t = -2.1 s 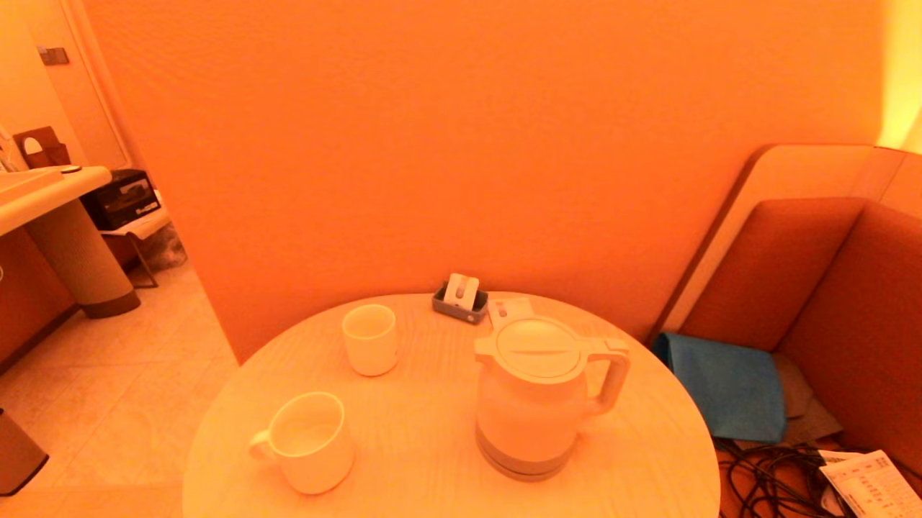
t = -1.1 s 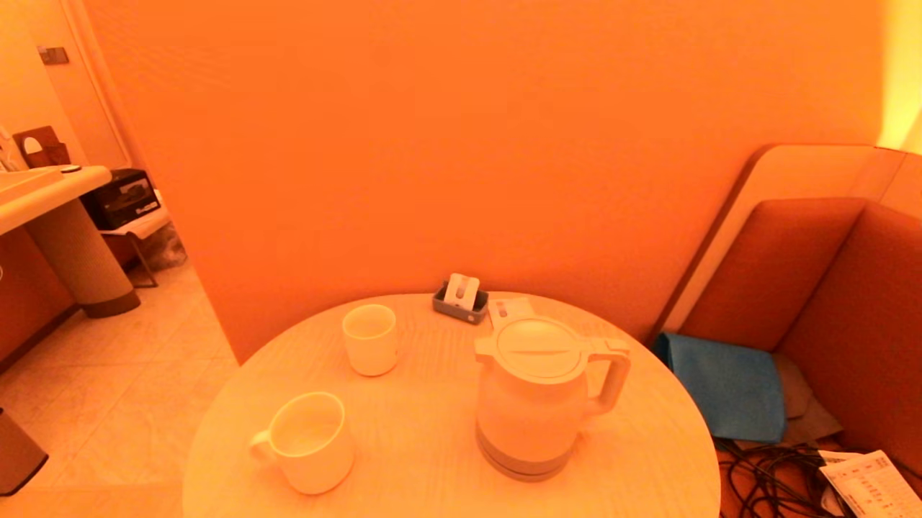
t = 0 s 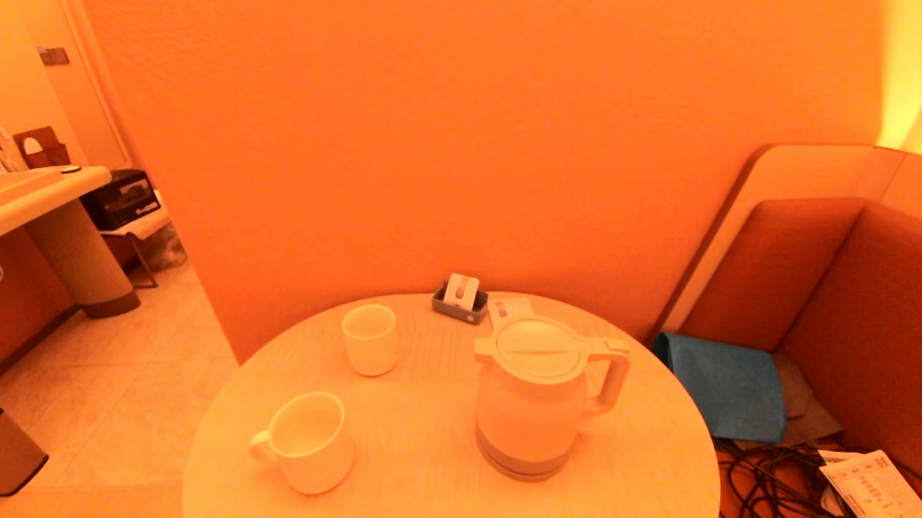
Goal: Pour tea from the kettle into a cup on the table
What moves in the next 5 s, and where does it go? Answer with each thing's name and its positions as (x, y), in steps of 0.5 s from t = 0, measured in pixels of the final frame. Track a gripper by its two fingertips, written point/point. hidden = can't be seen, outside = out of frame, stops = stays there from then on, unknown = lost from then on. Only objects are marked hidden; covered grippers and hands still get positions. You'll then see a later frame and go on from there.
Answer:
robot's left gripper: outside outside outside outside outside outside outside outside (21, 366)/(25, 367) (191, 344)/(194, 344) (206, 413)/(209, 413)

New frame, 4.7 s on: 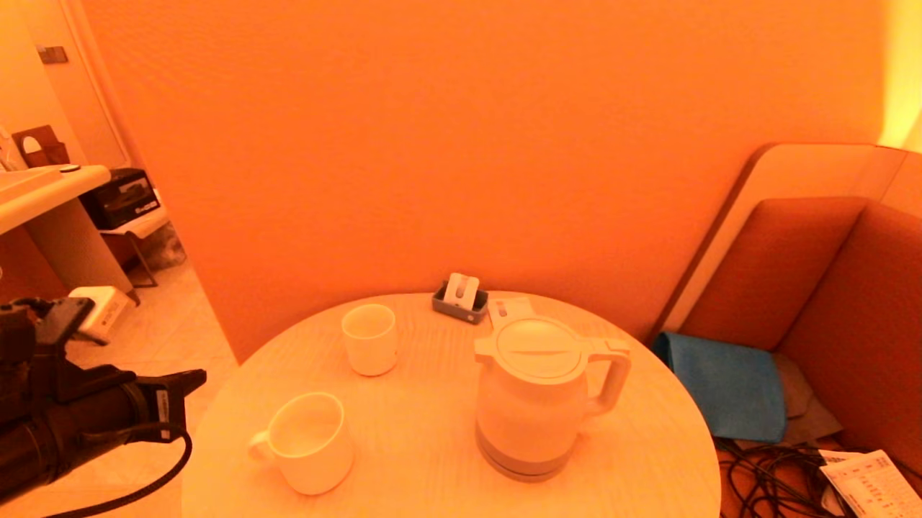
robot's left gripper: (203, 369)/(206, 369) (203, 435)/(206, 435) (228, 448)/(231, 448) (234, 446)/(236, 447) (234, 450)/(237, 450) (234, 449)/(236, 449) (234, 456)/(237, 456) (239, 449)/(242, 450) (242, 442)/(245, 442) (237, 448)/(248, 449) (220, 451)/(264, 453)

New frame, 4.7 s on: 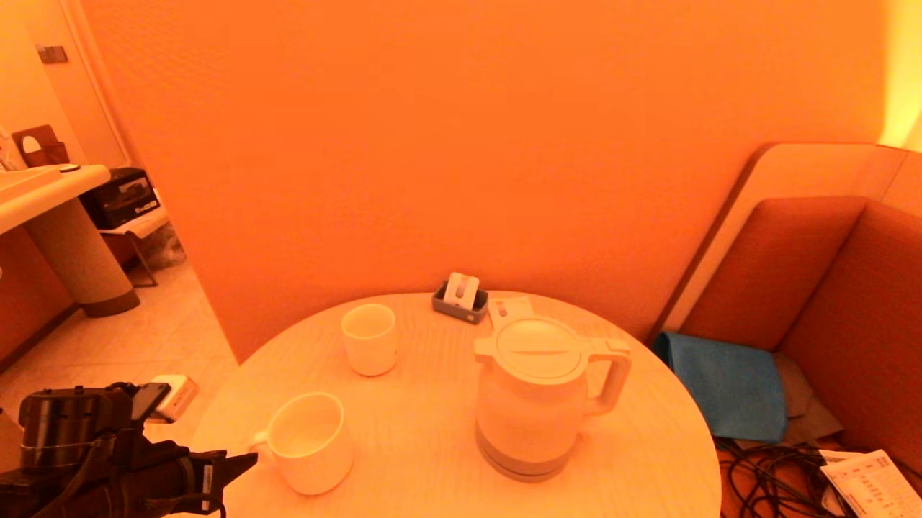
white ribbed mug: (307, 443) (308, 443) (308, 443) (308, 454) (309, 461) (309, 464) stops
robot's left gripper: (225, 449)/(256, 451) (220, 444)/(272, 447) (222, 438)/(280, 442) (229, 456)/(287, 460) (227, 453)/(286, 456) (223, 441)/(284, 444) (231, 437)/(291, 441) (238, 432)/(296, 436) stops

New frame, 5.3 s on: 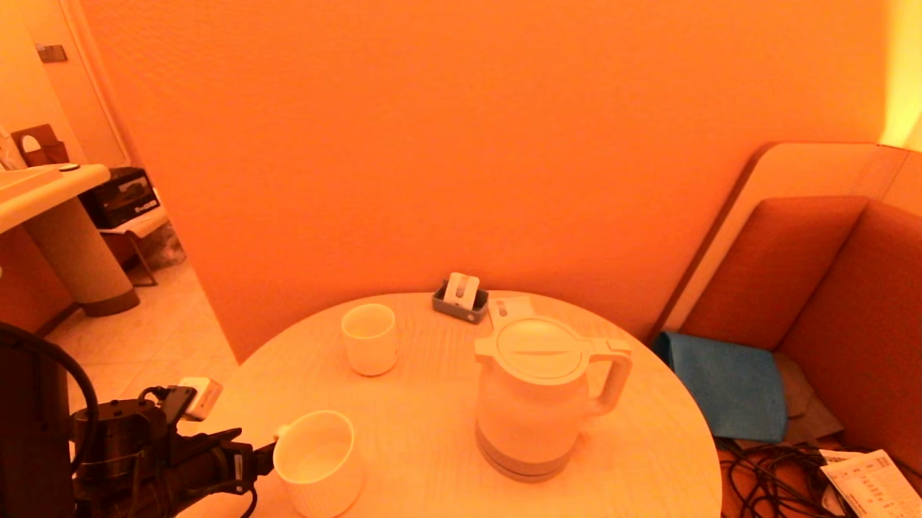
white ribbed mug: (317, 465) (319, 465) (325, 465) (324, 464) (319, 454) (312, 443) (305, 432) (301, 422) (298, 414) stops
robot's left gripper: (241, 429)/(298, 435) (244, 427)/(301, 434) (253, 426)/(308, 434) (262, 428)/(300, 434) (278, 431)/(282, 431) (276, 430)/(280, 430) (264, 417)/(267, 417) (253, 410)/(257, 410) stops

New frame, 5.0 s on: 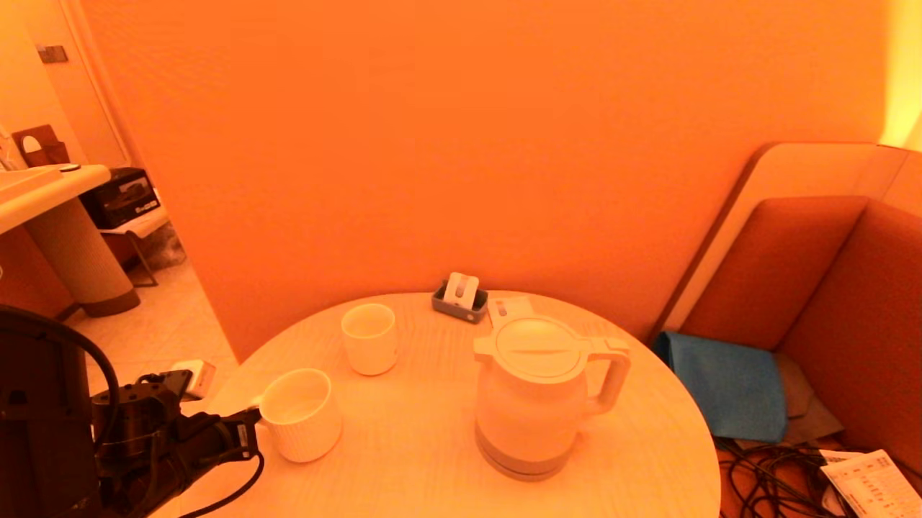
white ribbed mug: (298, 414) (300, 414) (306, 414) (312, 414) (314, 414) stops
robot's left gripper: (257, 412)/(260, 412) (245, 415)/(273, 413) (236, 411)/(283, 407) (234, 417)/(288, 412) (236, 415)/(291, 412) (238, 405)/(294, 402) (239, 403)/(295, 400) (239, 408)/(296, 405) (240, 408)/(296, 406) (242, 401)/(298, 399) (245, 399)/(300, 397)

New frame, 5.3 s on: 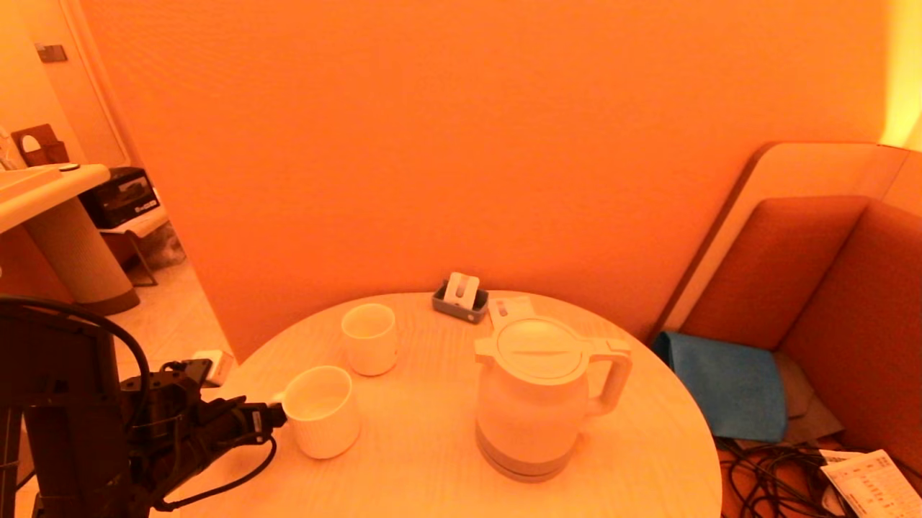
white ribbed mug: (320, 411) (320, 411) (305, 404) (302, 393) (299, 381) (295, 367) (292, 321) (290, 278) (300, 279) (306, 288) (310, 295)
robot's left gripper: (246, 397)/(301, 395) (252, 397)/(299, 396) (271, 396)/(277, 396) (268, 397)/(275, 397) (264, 375)/(270, 374) (259, 340)/(265, 339) (254, 280)/(261, 280) (253, 250)/(260, 250) (262, 250)/(268, 250) (274, 262)/(280, 263) (283, 255)/(289, 257)

